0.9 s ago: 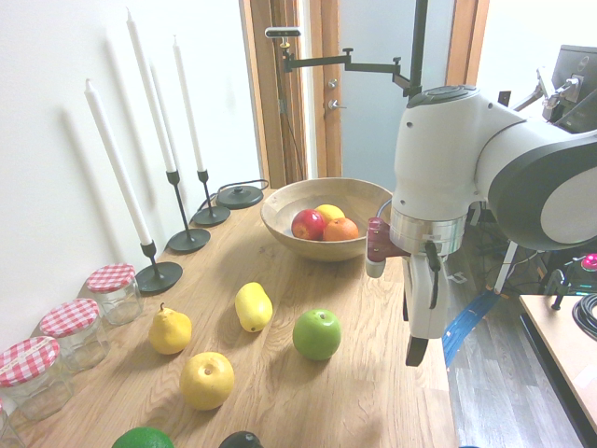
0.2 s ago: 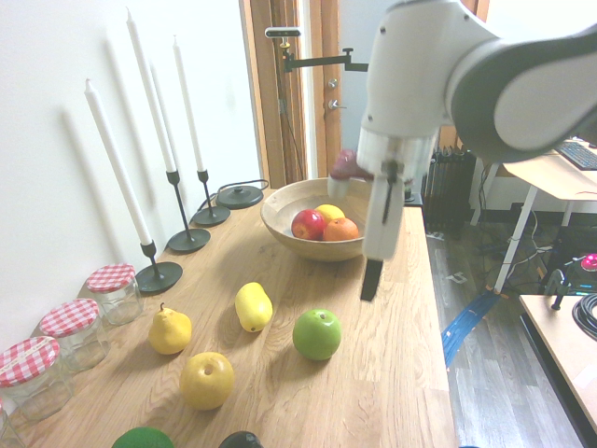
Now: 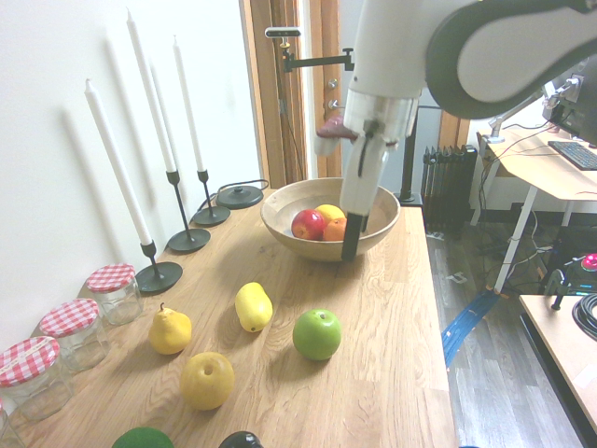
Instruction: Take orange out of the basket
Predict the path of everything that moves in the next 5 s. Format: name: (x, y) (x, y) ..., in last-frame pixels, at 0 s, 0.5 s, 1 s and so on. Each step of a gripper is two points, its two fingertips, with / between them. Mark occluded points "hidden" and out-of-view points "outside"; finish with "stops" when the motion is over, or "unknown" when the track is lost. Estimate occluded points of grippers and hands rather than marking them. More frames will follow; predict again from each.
orange: (340, 233) (340, 233) (340, 233) (340, 233) (340, 233) (339, 233) (312, 216) (289, 231) (271, 293) (288, 342) (297, 365)
gripper: (360, 233)/(350, 259) (367, 172)/(349, 184) (357, 182)/(339, 191) (345, 216)/(327, 228) (344, 225)/(326, 237) (343, 227)/(327, 238) (329, 205)/(315, 213) (282, 214)/(266, 227) (272, 273)/(257, 300) (291, 329)/(280, 361) (295, 345)/(285, 379)

